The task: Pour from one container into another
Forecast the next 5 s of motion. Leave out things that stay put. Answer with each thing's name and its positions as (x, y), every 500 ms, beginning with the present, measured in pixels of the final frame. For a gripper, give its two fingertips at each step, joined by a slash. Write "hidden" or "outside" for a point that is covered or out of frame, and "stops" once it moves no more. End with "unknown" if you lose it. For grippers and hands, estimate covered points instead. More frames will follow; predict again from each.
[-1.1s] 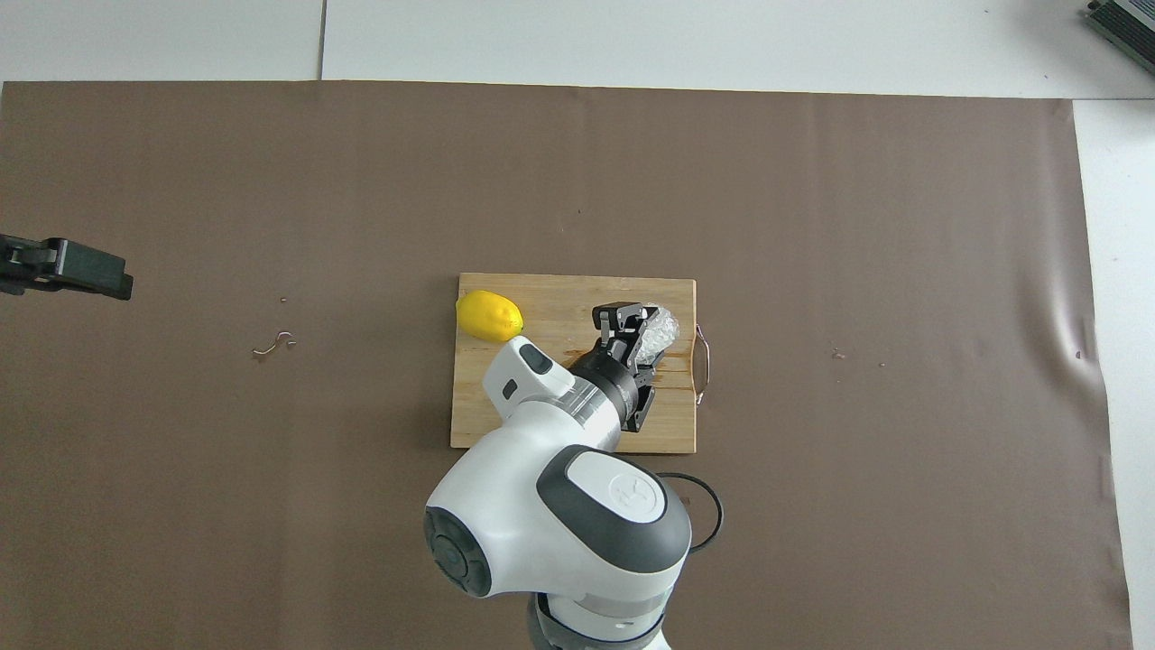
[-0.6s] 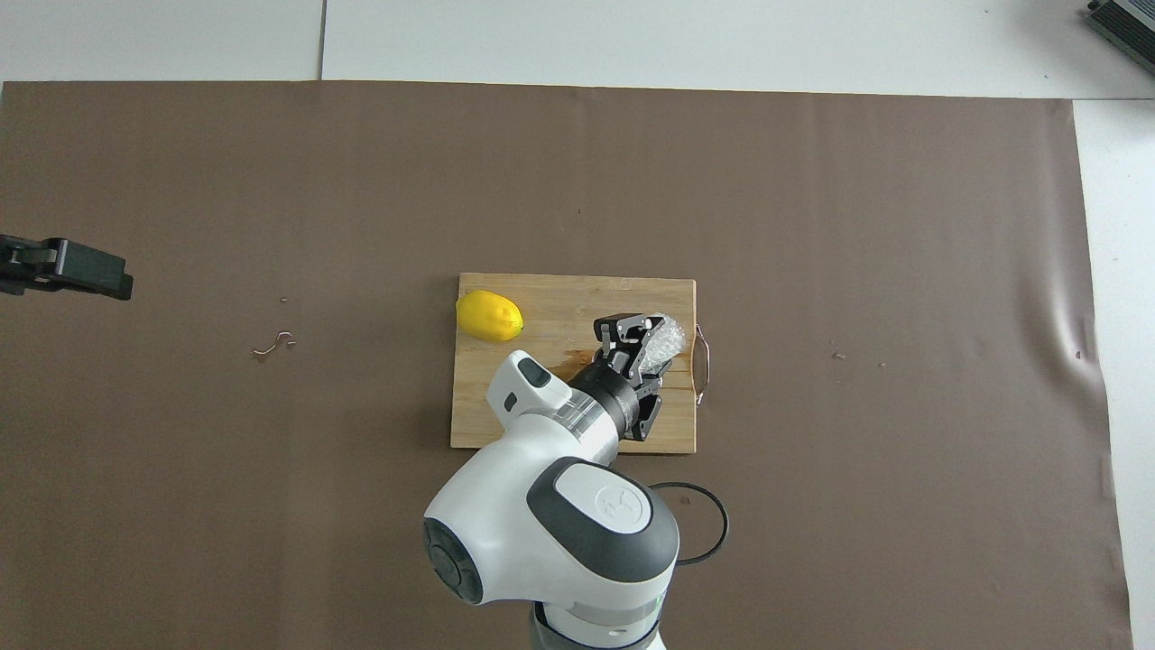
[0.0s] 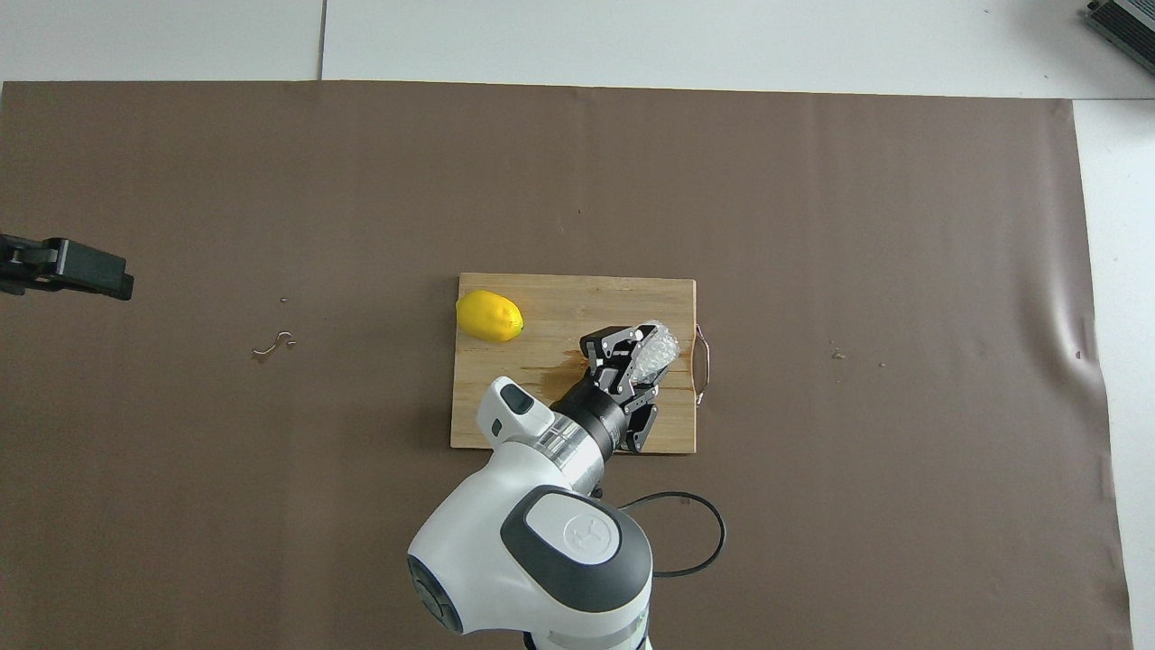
small clear glass: (653, 354) (652, 356) (649, 358) (648, 360) (648, 362) (651, 361) (675, 357) (709, 355) hidden (763, 325) (807, 330)
robot's right gripper: (660, 323)/(669, 355) (660, 325)/(671, 358) (654, 328)/(666, 360) (657, 330)/(670, 361) (657, 331)/(669, 362) (662, 333)/(671, 366) (674, 332)/(675, 367) (713, 336)/(709, 373) (742, 319)/(736, 355) (779, 308)/(774, 342) (823, 313)/(819, 346)

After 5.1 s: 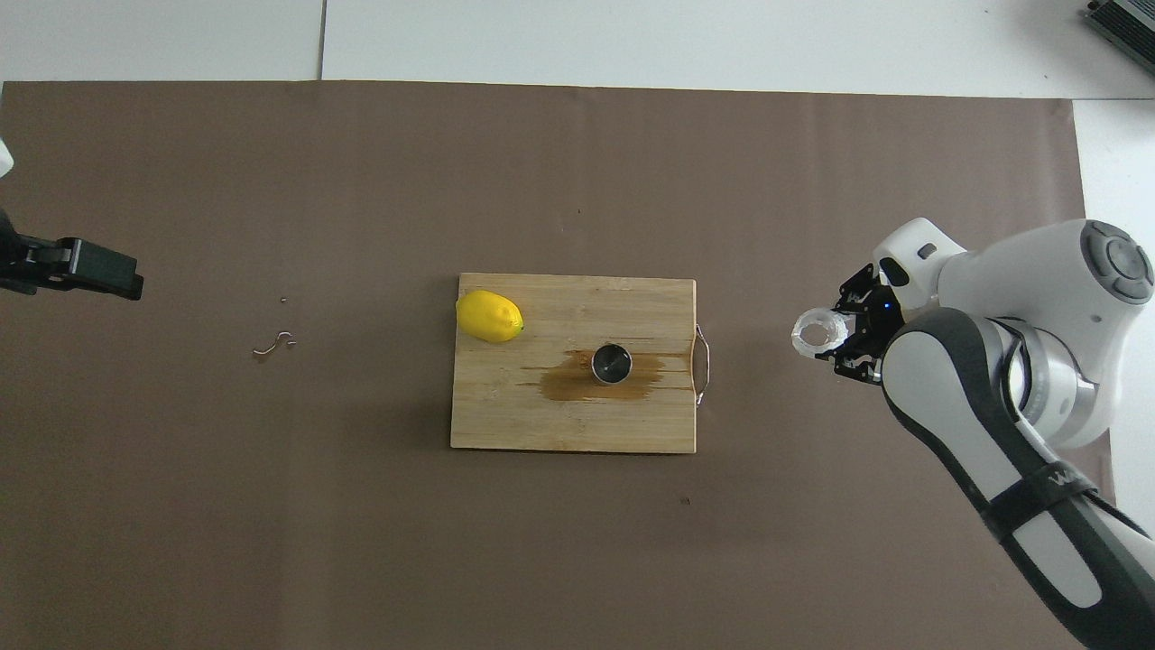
small clear glass: (821, 332) (847, 346) stops
robot's right gripper: (829, 318)/(827, 350) (853, 332)/(852, 363) (847, 331)/(846, 362) (851, 322)/(849, 371) (861, 309)/(858, 369) (881, 291)/(873, 353) (932, 276)/(914, 342) (971, 251)/(926, 313) (982, 237)/(904, 268) (1019, 270)/(930, 262) (1056, 297)/(962, 287)

